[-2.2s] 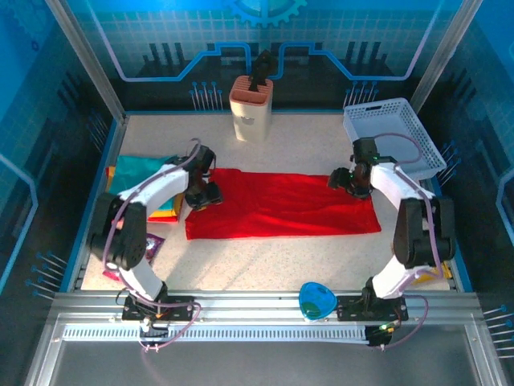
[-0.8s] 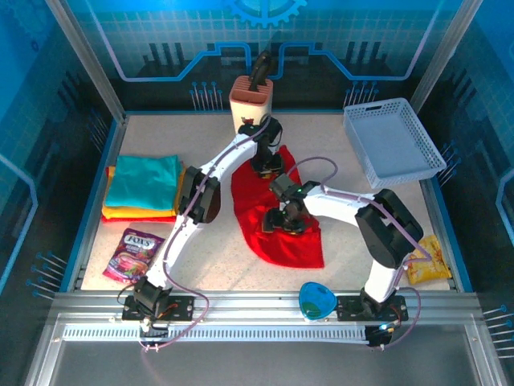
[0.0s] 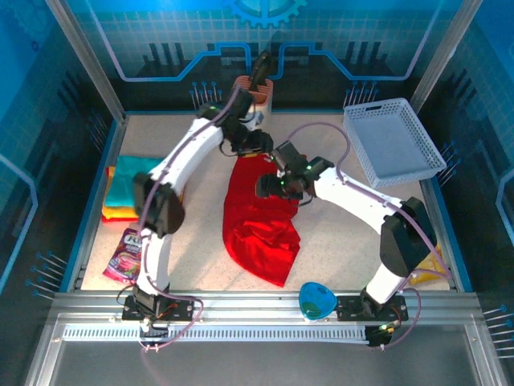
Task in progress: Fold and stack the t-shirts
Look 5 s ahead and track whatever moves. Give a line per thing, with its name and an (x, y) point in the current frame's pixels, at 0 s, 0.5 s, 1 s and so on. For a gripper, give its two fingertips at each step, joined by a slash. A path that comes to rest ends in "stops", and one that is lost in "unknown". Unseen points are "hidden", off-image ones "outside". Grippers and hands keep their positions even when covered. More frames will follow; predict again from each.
red t-shirt: (263, 216) (263, 214) (278, 207) (287, 202) (289, 201) (293, 193) (296, 189) (296, 189) (298, 189) (300, 189) (302, 190)
robot's left gripper: (256, 155)/(270, 154) (217, 213)/(232, 210) (214, 238)/(229, 235) (229, 251)/(243, 250) (240, 250)/(253, 249) (241, 256)/(255, 256) (241, 257)/(254, 257) (248, 248)/(260, 247) (253, 252)/(264, 252) (260, 254)/(265, 254) (261, 254)/(262, 254)
robot's right gripper: (262, 192)/(284, 193) (264, 184)/(284, 182) (287, 166)/(306, 164) (310, 157)/(329, 158) (289, 161)/(310, 159) (297, 154)/(317, 155) (302, 149)/(324, 151) (310, 190)/(331, 195) (310, 243)/(325, 247) (304, 243)/(312, 246) (318, 245)/(319, 245)

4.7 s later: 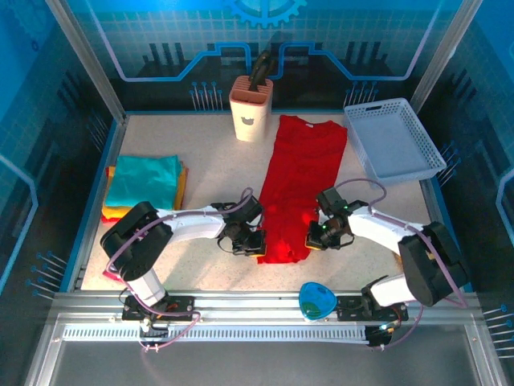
red t-shirt: (300, 190) (304, 191) (300, 195) (300, 195) (300, 195) (300, 195) (300, 195) (302, 197) (305, 193) (306, 180) (306, 173)
robot's left gripper: (262, 255)/(263, 255) (263, 256)/(263, 256) (250, 262)/(261, 262) (247, 262)/(258, 261) (249, 263)/(256, 262) (251, 262)/(260, 261) (252, 263)/(255, 262) (260, 265)/(260, 265) (270, 253)/(270, 253) (273, 222)/(274, 222) (277, 194)/(277, 194)
robot's right gripper: (309, 246)/(309, 246) (323, 247)/(325, 248) (320, 253)/(337, 261) (315, 261)/(330, 269) (314, 262)/(328, 268) (307, 256)/(322, 262) (307, 261)/(313, 264) (313, 259)/(314, 259) (323, 253)/(323, 254) (323, 229)/(323, 229) (325, 207)/(326, 208)

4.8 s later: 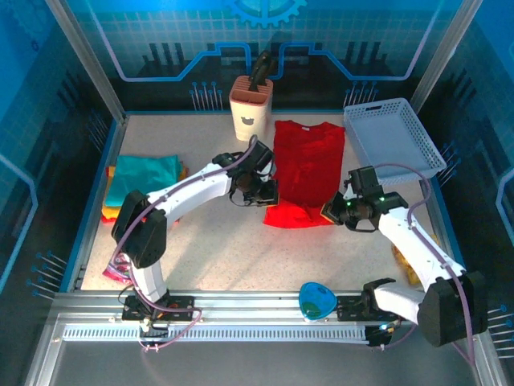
red t-shirt: (306, 175) (306, 172) (306, 169) (306, 168) (306, 167) (306, 168) (306, 168) (303, 175) (298, 186) (299, 194) (300, 202)
robot's left gripper: (274, 204)/(275, 204) (279, 182)/(279, 182) (279, 166)/(279, 166) (279, 161)/(280, 161) (276, 163)/(285, 162) (262, 161)/(274, 158) (282, 193)/(292, 191) (275, 208)/(283, 208) (272, 230)/(279, 229) (268, 244)/(282, 242) (249, 243)/(261, 240)
robot's right gripper: (323, 214)/(324, 214) (328, 194)/(328, 195) (329, 182)/(330, 182) (328, 176)/(328, 176) (325, 172)/(332, 180) (324, 165)/(339, 181) (313, 181)/(325, 193) (308, 197)/(320, 208) (305, 221)/(319, 231) (318, 237)/(337, 248) (323, 247)/(340, 258)

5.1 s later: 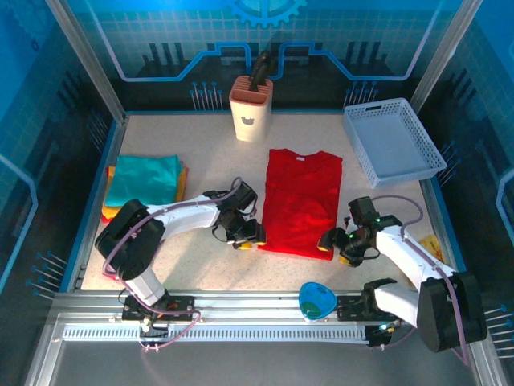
robot's left gripper: (251, 246)/(262, 244) (255, 249)/(265, 246) (261, 247)/(267, 245) (267, 245)/(268, 244) (267, 259)/(267, 259) (275, 236)/(276, 236) (271, 226)/(272, 226) (276, 236)/(276, 235) (266, 200)/(267, 200) (271, 184)/(271, 184) (272, 182)/(273, 182)
robot's right gripper: (322, 248)/(339, 259) (317, 250)/(332, 259) (323, 253)/(330, 257) (322, 247)/(323, 248) (331, 258)/(331, 258) (332, 238)/(333, 239) (334, 223)/(334, 223) (339, 236)/(339, 236) (329, 196)/(330, 196) (329, 186)/(329, 186) (327, 183)/(327, 183)

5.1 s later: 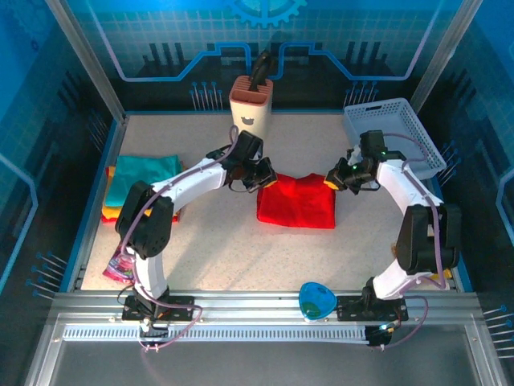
robot's left gripper: (274, 181)/(274, 181) (260, 176)/(270, 169) (278, 180)/(290, 174) (271, 217)/(281, 212) (264, 200)/(274, 193) (278, 178)/(287, 172) (267, 185)/(276, 178) (247, 184)/(261, 180) (243, 197)/(262, 194) (255, 201)/(270, 200) (259, 202)/(271, 200)
robot's right gripper: (326, 182)/(326, 183) (319, 171)/(330, 182) (307, 168)/(323, 183) (305, 200)/(319, 215) (311, 186)/(325, 201) (308, 159)/(321, 174) (308, 164)/(321, 179) (309, 155)/(323, 170) (313, 175)/(331, 187) (314, 182)/(332, 195) (317, 183)/(335, 196)

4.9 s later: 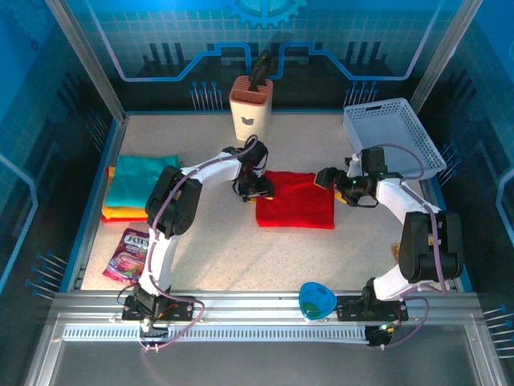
red t-shirt: (295, 199) (298, 200) (299, 200) (275, 201) (239, 194) (205, 182) (176, 172) (163, 170) (152, 170) (150, 174) (148, 180)
robot's left gripper: (258, 202)/(271, 199) (265, 202)/(274, 201) (271, 202)/(272, 202) (247, 199)/(247, 199) (207, 187)/(207, 187) (181, 165)/(181, 166) (160, 157)/(161, 157) (141, 158)/(143, 158) (128, 158)/(129, 158) (121, 165)/(122, 165) (109, 169)/(110, 169)
robot's right gripper: (316, 183)/(335, 196) (319, 184)/(336, 198) (321, 183)/(338, 197) (324, 186)/(340, 200) (322, 185)/(336, 200) (321, 186)/(335, 202) (319, 182)/(334, 197) (316, 185)/(332, 200) (308, 191)/(325, 204) (302, 202)/(319, 215) (301, 204)/(318, 216)

